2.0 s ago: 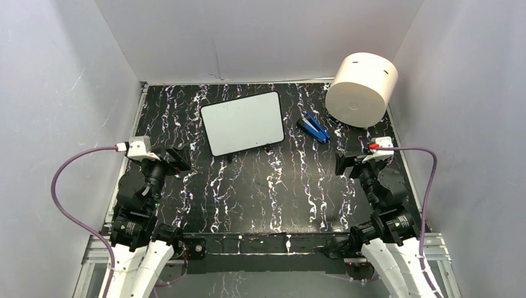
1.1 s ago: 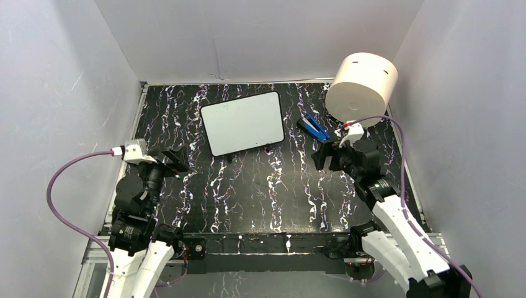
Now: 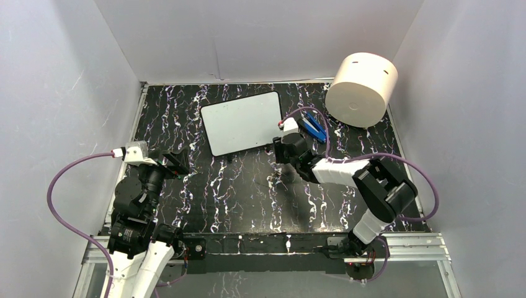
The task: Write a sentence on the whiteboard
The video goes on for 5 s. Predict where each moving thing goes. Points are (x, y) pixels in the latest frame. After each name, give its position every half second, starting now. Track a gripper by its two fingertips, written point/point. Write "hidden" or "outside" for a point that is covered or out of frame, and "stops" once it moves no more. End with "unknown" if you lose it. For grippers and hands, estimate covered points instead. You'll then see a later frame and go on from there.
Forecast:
black-framed whiteboard: (242, 123) (242, 123) (242, 123) (242, 123) (244, 126) (255, 139) (267, 151) stops
robot's left gripper: (162, 148)/(186, 146) (162, 147)/(187, 146) (162, 147)/(187, 146) (162, 147)/(187, 146) (163, 147)/(188, 146) (164, 147)/(188, 146) (165, 147)/(190, 145) (165, 147)/(189, 142) (167, 152)/(190, 144) (162, 167)/(181, 155) (163, 166)/(175, 158)
robot's right gripper: (275, 151)/(285, 148) (268, 149)/(276, 147) (266, 149)/(272, 147) (266, 148)/(270, 147) (267, 149)/(270, 148) (280, 163)/(282, 162) (293, 176)/(296, 174) (294, 178)/(301, 175) (293, 173)/(308, 168) (298, 171)/(320, 164) (304, 168)/(326, 164)

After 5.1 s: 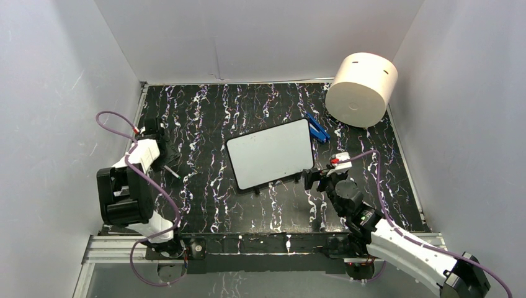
white marker: (168, 169) (168, 169) (170, 168) (178, 156) (187, 135) (219, 131) (251, 127) (264, 126) (269, 127) (272, 127) (273, 132)
green marker cap: hidden hidden hidden hidden (179, 122) (211, 118) (243, 113) (255, 113) (259, 115) (262, 117) (262, 122)
robot's left gripper: (164, 168)/(175, 161) (166, 169)/(171, 166) (170, 166)/(170, 166) (180, 159)/(180, 159) (184, 131)/(185, 130) (213, 121)/(214, 121) (249, 121)/(249, 121) (270, 129)/(271, 128) stops
robot's right gripper: (304, 169)/(327, 165) (304, 171)/(327, 166) (304, 171)/(326, 167) (296, 176)/(317, 168) (290, 169)/(310, 158) (278, 157)/(296, 143) (270, 144)/(287, 131) (272, 135)/(285, 127) (275, 134)/(283, 130) (276, 133)/(280, 131) (276, 135)/(278, 133)

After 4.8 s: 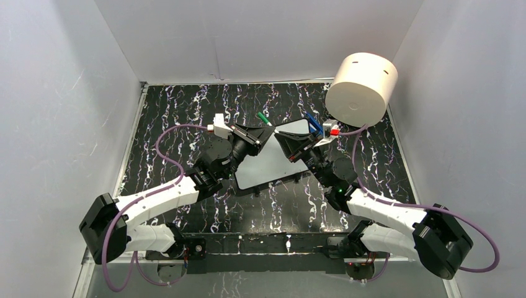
white marker: (273, 128) (274, 137) (274, 149) (274, 164) (274, 173) (275, 180) (275, 182) (279, 181) (287, 168) (294, 158) (296, 156)
green marker cap: (262, 118) (262, 126) (262, 142) (261, 161) (261, 171) (261, 180) (260, 182) hidden hidden hidden hidden
robot's left gripper: (274, 129)/(274, 128) (262, 134)/(267, 130) (236, 144)/(254, 150) (241, 157)/(254, 177) (258, 168)/(261, 185) (265, 179)/(266, 186) (264, 185)/(264, 186) (256, 181)/(256, 182) (230, 149)/(230, 150) (201, 131)/(202, 131) (204, 147)/(205, 147)
robot's right gripper: (276, 133)/(278, 132) (278, 140)/(279, 139) (279, 152)/(281, 150) (282, 166)/(283, 163) (279, 179)/(280, 176) (278, 181)/(278, 178) (278, 184)/(278, 181) (284, 183)/(284, 180) (292, 171)/(293, 168) (297, 161)/(299, 159) (298, 158)/(300, 156)

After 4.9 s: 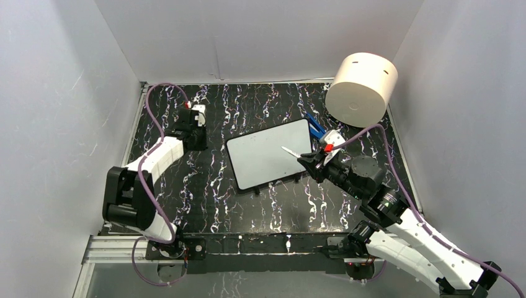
white marker: (296, 156) (295, 156) (294, 156) (292, 157) (290, 157) (288, 158) (284, 160) (280, 161) (278, 162) (272, 166) hidden
robot's left gripper: (204, 145)/(205, 145) (207, 154)/(207, 154) (206, 155)/(208, 155) (201, 151)/(208, 151) (192, 129)/(208, 130) (211, 129)/(224, 135) (229, 140)/(233, 143) (234, 142)/(235, 143) stops
robot's right gripper: (298, 158)/(300, 156) (298, 158)/(300, 156) (297, 159)/(299, 157) (295, 159)/(297, 157) (292, 159)/(294, 156) (290, 160)/(292, 157) (286, 163)/(288, 161) (283, 164)/(285, 161) (281, 164)/(282, 162) (273, 169)/(275, 167) (264, 167)/(266, 164)

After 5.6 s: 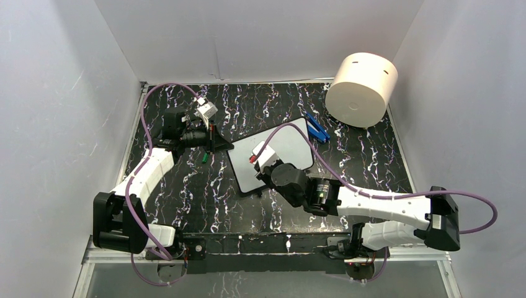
robot's right gripper: (261, 165)/(263, 163) (251, 164)/(253, 161) (247, 162)/(250, 160) (246, 162)/(249, 159) (244, 162)/(246, 160) (242, 161)/(244, 159) (240, 162)/(242, 159) (241, 163)/(243, 161) (243, 168)/(245, 166) stops

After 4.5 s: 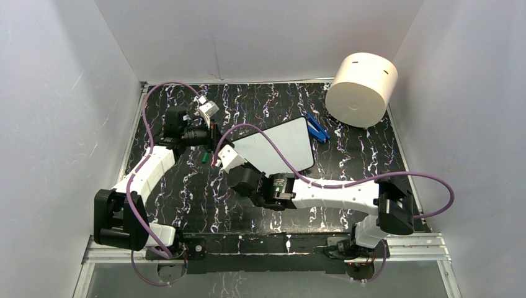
robot's right gripper: (243, 171)/(246, 169) (243, 168)/(245, 165) (242, 166)/(245, 164) (243, 167)/(245, 165) (244, 166)/(246, 164) (247, 165)/(249, 163) (247, 163)/(249, 161) (246, 160)/(249, 157) (246, 159)/(249, 157) (247, 163)/(249, 161) (249, 167)/(251, 165)

